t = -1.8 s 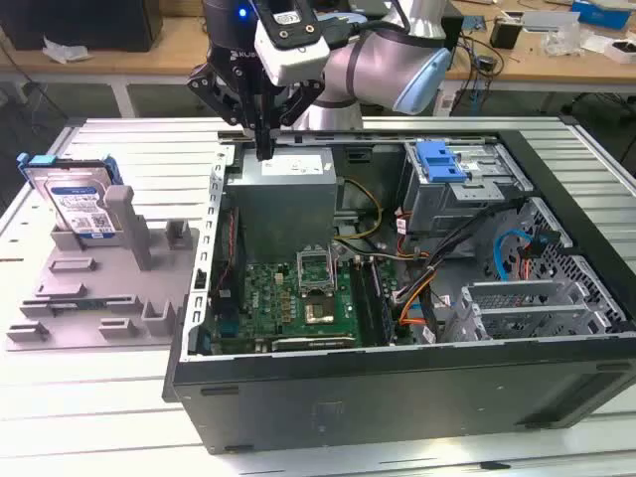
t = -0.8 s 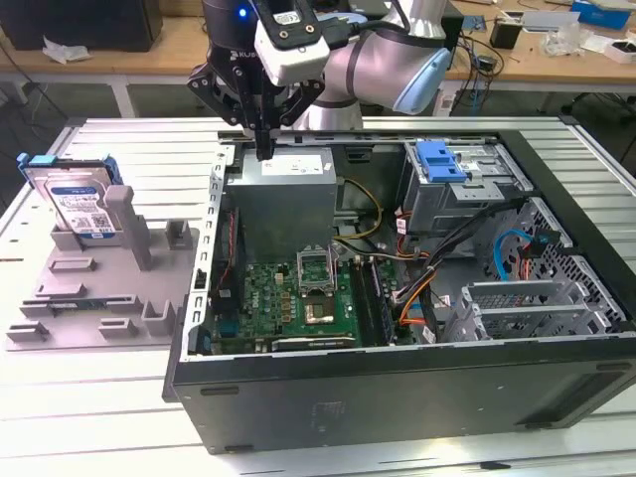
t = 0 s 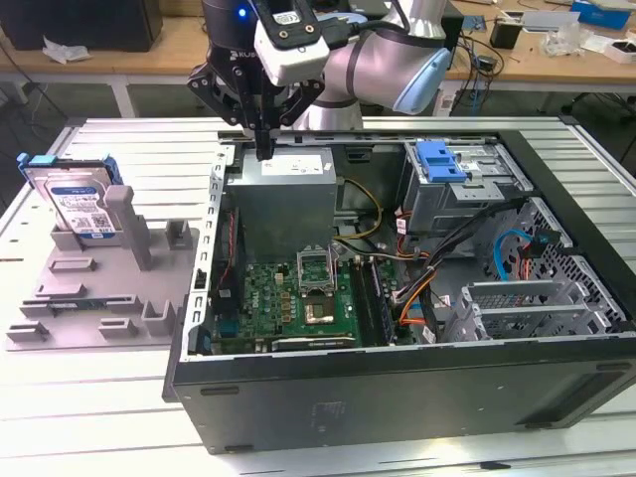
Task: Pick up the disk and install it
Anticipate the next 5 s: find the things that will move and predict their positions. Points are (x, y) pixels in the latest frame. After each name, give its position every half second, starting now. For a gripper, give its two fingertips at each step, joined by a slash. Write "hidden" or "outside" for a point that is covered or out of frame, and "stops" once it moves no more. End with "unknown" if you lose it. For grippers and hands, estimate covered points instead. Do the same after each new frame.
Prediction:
gripper: (272, 160)/(271, 160) (267, 160)/(266, 160) (251, 157)/(250, 157) (229, 151)/(228, 151) (208, 146)/(207, 146) (188, 142)/(188, 142) (171, 138)/(171, 138) (150, 135)/(149, 135) (127, 132)/(127, 132) (108, 129)/(107, 129) (90, 126)/(89, 126)

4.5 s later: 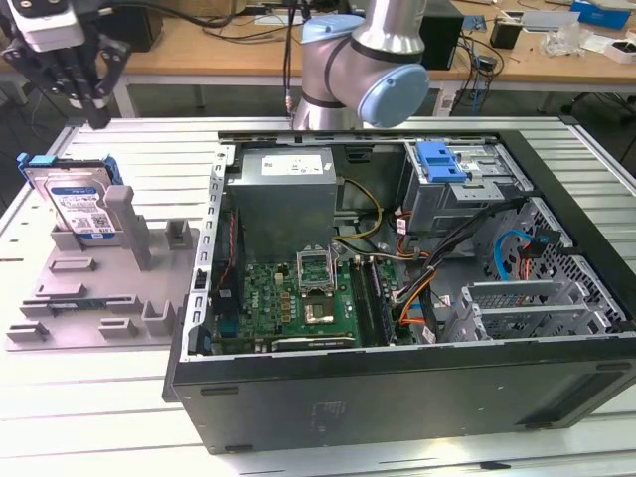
gripper: (108, 129)/(107, 129) (90, 126)/(89, 126) (73, 123)/(72, 123) (65, 122)/(64, 122) stops

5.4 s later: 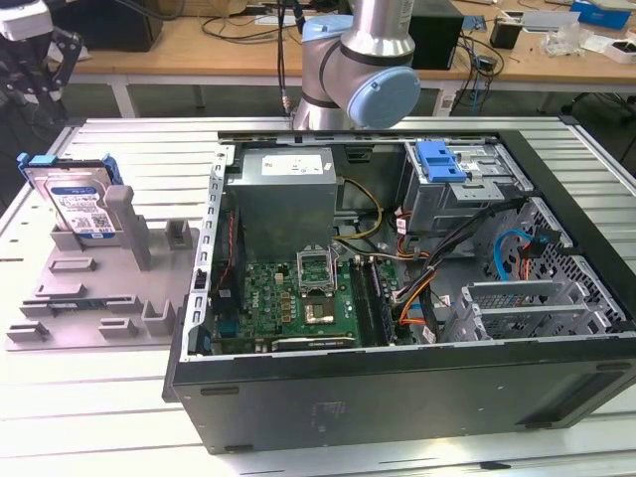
gripper: (63, 122)/(63, 122) (62, 122)/(62, 122) (62, 122)/(61, 122) (71, 119)/(50, 125) (75, 117)/(43, 127) (74, 117)/(43, 129) (72, 117)/(44, 130) (70, 116)/(44, 131) (68, 117)/(45, 132) stops

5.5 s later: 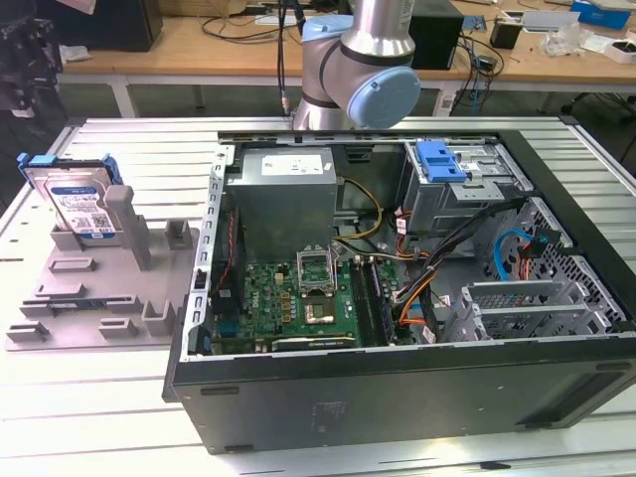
gripper: (61, 119)/(47, 136) (59, 120)/(48, 137) (56, 122)/(46, 139) (56, 123)/(46, 139) (57, 124)/(46, 140) (58, 126)/(45, 143) (57, 130)/(44, 146) (51, 135)/(38, 151) (51, 139)/(38, 155) (57, 143)/(43, 159) (57, 145)/(44, 161)

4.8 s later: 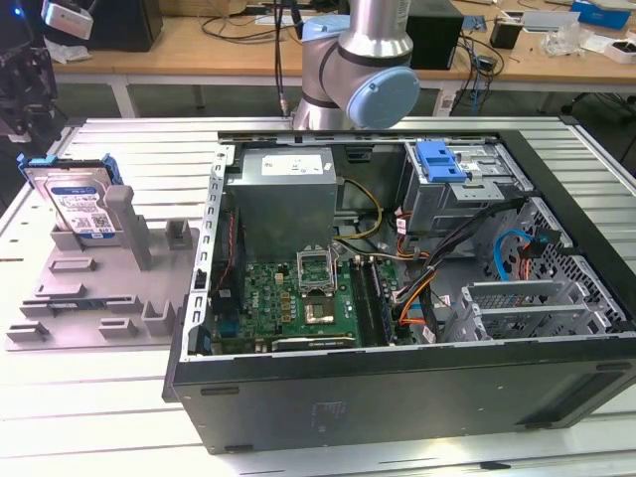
gripper: (57, 144)/(44, 160) (58, 146)/(45, 163) (58, 149)/(45, 165) (58, 152)/(45, 169) (59, 155)/(46, 172) (60, 158)/(47, 174) (62, 161)/(49, 178) (63, 164)/(51, 181) (64, 167)/(52, 184) stops

